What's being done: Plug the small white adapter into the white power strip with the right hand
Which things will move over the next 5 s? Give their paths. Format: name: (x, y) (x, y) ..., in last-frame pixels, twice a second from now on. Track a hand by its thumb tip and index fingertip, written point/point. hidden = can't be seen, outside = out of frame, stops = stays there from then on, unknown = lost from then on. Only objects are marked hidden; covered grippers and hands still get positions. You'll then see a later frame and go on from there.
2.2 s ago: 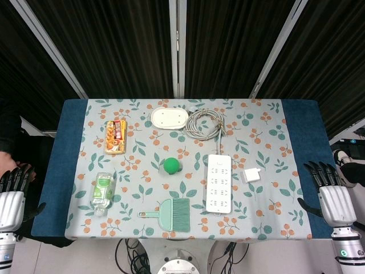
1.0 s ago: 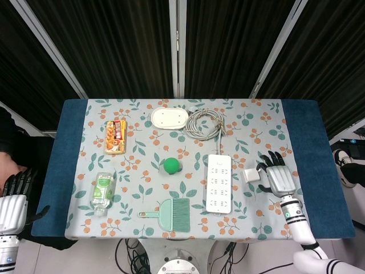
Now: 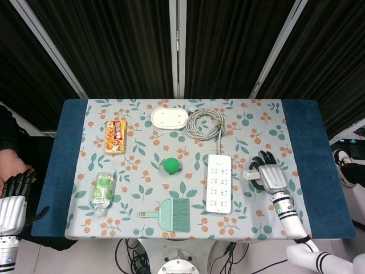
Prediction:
small white adapter: (252, 175) (254, 173) (255, 173) (255, 173) (254, 174) (246, 172) (242, 171) (242, 172) (249, 174) stops
right robot hand: (252, 180)/(250, 168) (255, 179)/(252, 167) (258, 182)/(252, 165) (258, 179)/(252, 164) (255, 179)/(249, 167) (249, 178)/(248, 168) (245, 177)/(245, 166) (244, 178)/(244, 167) (250, 179)/(249, 168) (254, 182)/(249, 165) (256, 179)/(249, 164)

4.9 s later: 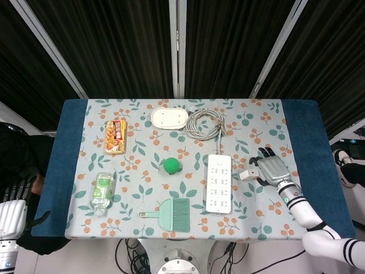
small white adapter: (249, 174) (249, 174) (248, 173) (240, 169) (232, 168) (229, 168) (228, 168) stops
right robot hand: (257, 179)/(250, 163) (252, 179)/(245, 167) (250, 177)/(246, 167) (242, 174)/(237, 163) (234, 173)/(229, 162) (232, 174)/(227, 162) (231, 174)/(225, 162) (229, 174)/(224, 162) (228, 174)/(222, 162) (227, 174)/(221, 163) (226, 174)/(220, 159)

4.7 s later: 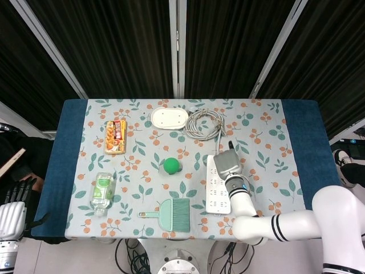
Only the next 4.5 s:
left robot hand: (48, 214)/(36, 179) (49, 213)/(36, 178) (50, 212)/(36, 177) (50, 211)/(37, 176) (51, 211)/(38, 176) (50, 212)/(38, 177) (50, 213)/(39, 177) (51, 213)/(39, 178) (50, 211)/(37, 176) (52, 206)/(40, 171)
right robot hand: (227, 174)/(221, 163) (225, 174)/(218, 157) (220, 173)/(216, 159) (214, 168)/(215, 164) (212, 166)/(215, 164) (207, 170)/(210, 167) (204, 171)/(206, 169) (202, 172)/(205, 170) (217, 165)/(220, 162) (269, 175)/(270, 171)

